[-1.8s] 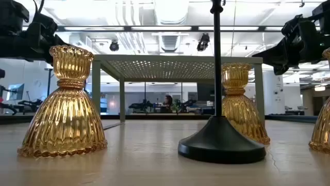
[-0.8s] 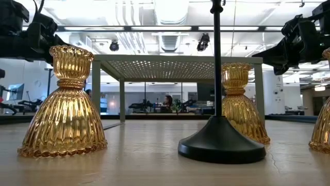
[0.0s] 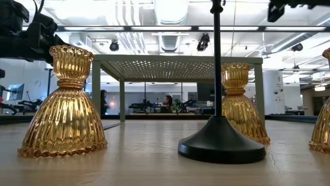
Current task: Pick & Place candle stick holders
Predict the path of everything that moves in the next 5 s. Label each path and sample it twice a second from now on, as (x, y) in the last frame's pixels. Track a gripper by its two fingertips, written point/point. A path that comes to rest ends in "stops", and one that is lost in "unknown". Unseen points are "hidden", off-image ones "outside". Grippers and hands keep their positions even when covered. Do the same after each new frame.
amber glass candlestick holder: (327, 106) (327, 106) (327, 106) (327, 106) (327, 106) (327, 106) (327, 106) (327, 106) (327, 102) (327, 83) (327, 63)
robot's right gripper: outside outside outside outside outside (307, 20)/(303, 25) outside/(314, 47) outside/(329, 53) outside outside outside

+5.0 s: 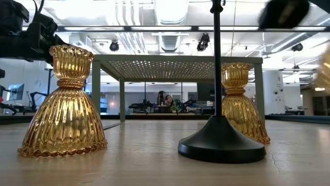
amber glass candlestick holder: (327, 63) (293, 55) (260, 47) (226, 39) (227, 41) (229, 42) (230, 44) stops
robot's right gripper: outside outside (232, 16)/(232, 16) (226, 25)/(226, 25) (227, 28)/(227, 29) (227, 29)/(227, 30) (228, 29)/(228, 31) (225, 31)/(223, 37) (226, 26)/(224, 36) (222, 13)/(220, 23) outside

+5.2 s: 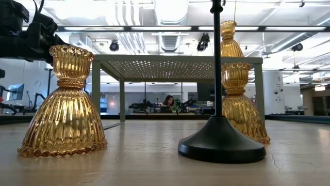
robot's right gripper: outside outside (278, 23)/(268, 34) (287, 55)/(274, 63) (277, 72)/(263, 78) (275, 77)/(264, 84) (260, 32)/(248, 45) (236, 41)/(226, 46) (236, 59)/(226, 64) (234, 65)/(224, 70) (231, 74)/(230, 75)

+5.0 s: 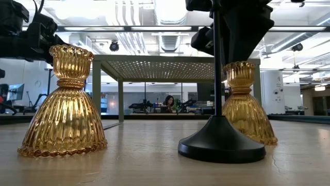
amber glass candlestick holder: (243, 105) (242, 97) (250, 79) (252, 44) (208, 8) (184, 9) (176, 32) (177, 46) (180, 45) (177, 46) (176, 48)
robot's right gripper: (231, 74)/(230, 75) (240, 55)/(240, 55) (247, 38)/(247, 38) (247, 9)/(247, 9) outside outside (180, 21)/(180, 21) (180, 32)/(180, 32) (182, 31)/(182, 31) (180, 32)/(180, 32) (179, 33)/(179, 33)

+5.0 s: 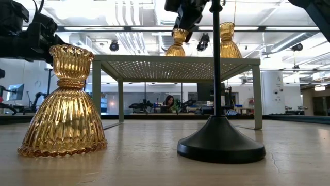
amber glass candlestick holder: (176, 48) (181, 49) (184, 48) (184, 48) (184, 48) (182, 48) (179, 50) (178, 51) stops
robot's right gripper: (179, 33)/(179, 33) (179, 31)/(178, 35) (178, 31)/(177, 35) (181, 25)/(179, 30) (182, 21)/(182, 21) (182, 28)/(182, 29) (178, 35)/(178, 35) (174, 35)/(174, 35) (174, 38)/(174, 38) (176, 7)/(176, 7) outside

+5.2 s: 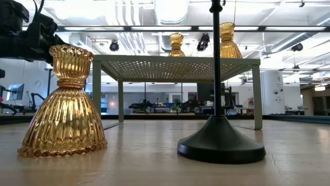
robot's left gripper: (87, 58)/(87, 58) (87, 58)/(87, 58) (87, 57)/(87, 57) (88, 50)/(88, 49) (84, 28)/(84, 28) (102, 26)/(101, 25) (117, 1)/(116, 1) outside outside (78, 30)/(77, 30) (96, 32)/(77, 27)
robot's right gripper: outside outside (264, 24)/(264, 24) (261, 32)/(261, 32) (260, 44)/(260, 44) (259, 52)/(259, 52) stops

